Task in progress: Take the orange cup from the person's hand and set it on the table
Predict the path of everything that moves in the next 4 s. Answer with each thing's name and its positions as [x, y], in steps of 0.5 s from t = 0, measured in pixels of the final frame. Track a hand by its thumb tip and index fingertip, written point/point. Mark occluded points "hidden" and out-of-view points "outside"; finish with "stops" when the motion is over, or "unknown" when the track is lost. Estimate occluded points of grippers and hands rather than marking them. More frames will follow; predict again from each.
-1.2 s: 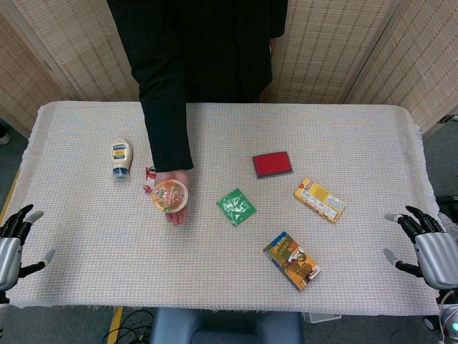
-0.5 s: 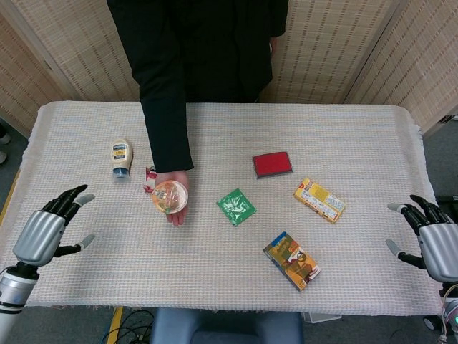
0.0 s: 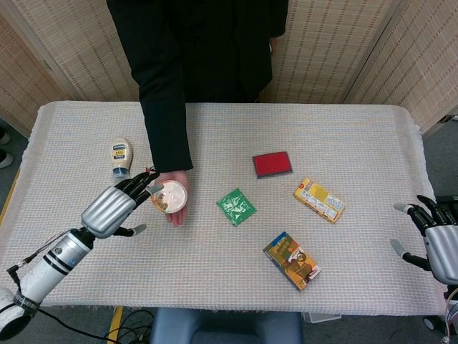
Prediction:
orange jelly cup: [170, 196] [170, 196] [170, 196] [173, 195] [175, 194] [135, 202] [119, 211] [130, 216] [145, 207]
left robot hand: [145, 226]/[162, 186] [164, 217]/[183, 179] [167, 215]/[183, 179] [170, 213]/[183, 179] [172, 211]/[185, 177] [134, 221]/[147, 185] [119, 228]/[125, 194] [129, 232]/[134, 200] [120, 230]/[121, 181]
right robot hand: [391, 240]/[394, 206] [397, 242]/[401, 207] [398, 242]/[403, 207] [399, 241]/[404, 207] [399, 241]/[404, 206] [395, 241]/[399, 206] [391, 241]/[395, 206] stops
human hand: [157, 203]/[170, 221] [158, 203]/[170, 221] [159, 202]/[171, 220] [162, 203]/[175, 221] [165, 204]/[179, 222] [161, 206]/[175, 223] stops

